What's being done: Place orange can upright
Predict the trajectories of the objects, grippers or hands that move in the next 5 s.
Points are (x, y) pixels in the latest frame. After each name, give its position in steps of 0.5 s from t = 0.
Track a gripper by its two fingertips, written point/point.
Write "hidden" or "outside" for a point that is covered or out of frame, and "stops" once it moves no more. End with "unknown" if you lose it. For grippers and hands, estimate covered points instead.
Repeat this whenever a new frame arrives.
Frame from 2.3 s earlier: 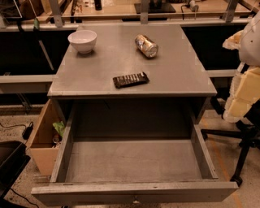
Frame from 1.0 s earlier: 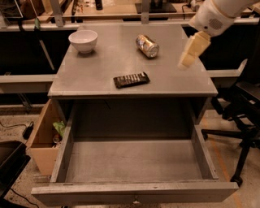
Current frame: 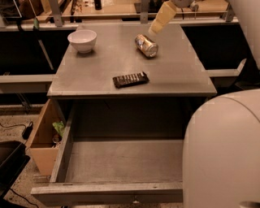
robot gripper: (152, 33)/(169, 2) (148, 35)/(167, 6) (141, 36)/(161, 12) (138, 33)/(159, 15) (134, 36)/(156, 20) (131, 44)/(154, 28) (130, 53)/(154, 39) (129, 53)/(153, 39) (130, 53)/(154, 41) (131, 53)/(154, 42) (135, 53)/(153, 43)

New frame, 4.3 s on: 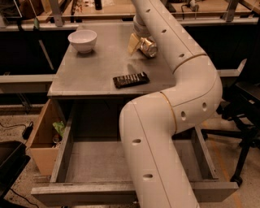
orange can: (147, 46) (146, 46) (145, 46) (145, 46) (148, 39) (152, 25) (158, 6) (168, 0) (170, 18) (170, 38) (168, 38)
robot gripper: (130, 53)/(154, 42) (134, 53)/(153, 43) (137, 52)/(152, 43) (139, 52)/(152, 44) (142, 44)/(155, 36) (145, 30)/(160, 22) (150, 10)/(165, 2) outside outside (163, 43)/(169, 36) (162, 43)/(168, 36)

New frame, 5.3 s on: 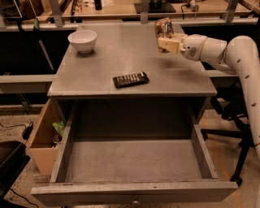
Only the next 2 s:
orange can: (165, 35) (163, 38) (164, 41) (165, 44) (167, 48)
robot gripper: (158, 42)/(165, 35) (157, 44)/(163, 37) (157, 47)/(164, 40) (158, 50)/(166, 43) (160, 54)/(168, 46)

